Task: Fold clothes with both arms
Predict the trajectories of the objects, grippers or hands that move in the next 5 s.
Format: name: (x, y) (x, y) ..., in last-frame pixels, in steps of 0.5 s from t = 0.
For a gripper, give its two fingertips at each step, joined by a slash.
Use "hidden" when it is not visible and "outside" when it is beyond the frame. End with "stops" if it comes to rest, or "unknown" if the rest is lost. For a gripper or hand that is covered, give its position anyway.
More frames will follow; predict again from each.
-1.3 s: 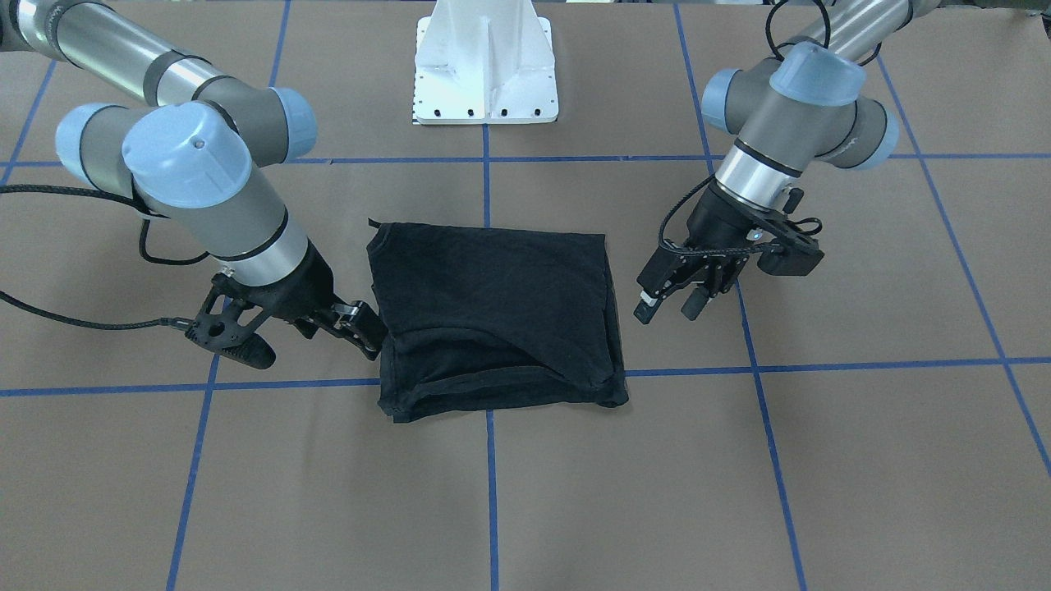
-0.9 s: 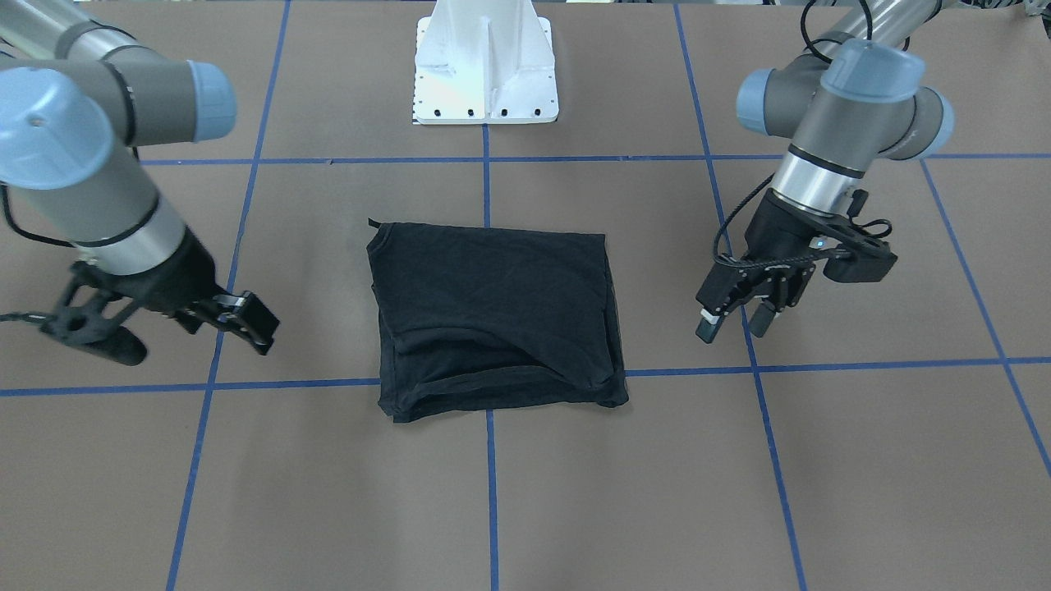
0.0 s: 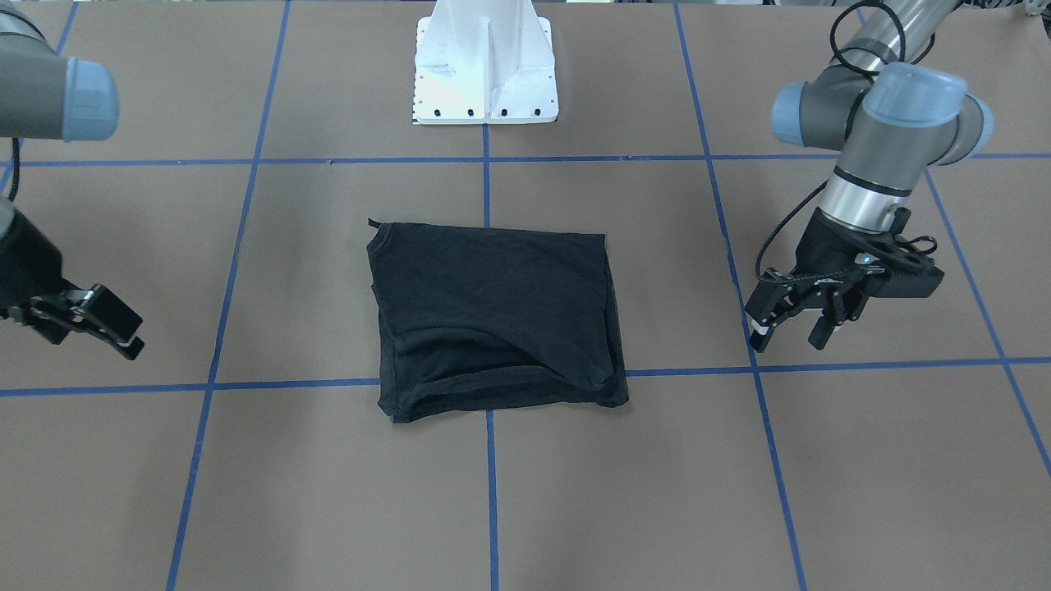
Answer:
robot's left gripper: (811, 347)/(756, 349) (922, 331)/(858, 323) outside/(978, 303) outside outside outside outside outside outside outside outside
robot's right gripper: (138, 352)/(68, 339) (23, 333)/outside outside outside outside outside outside outside outside stops

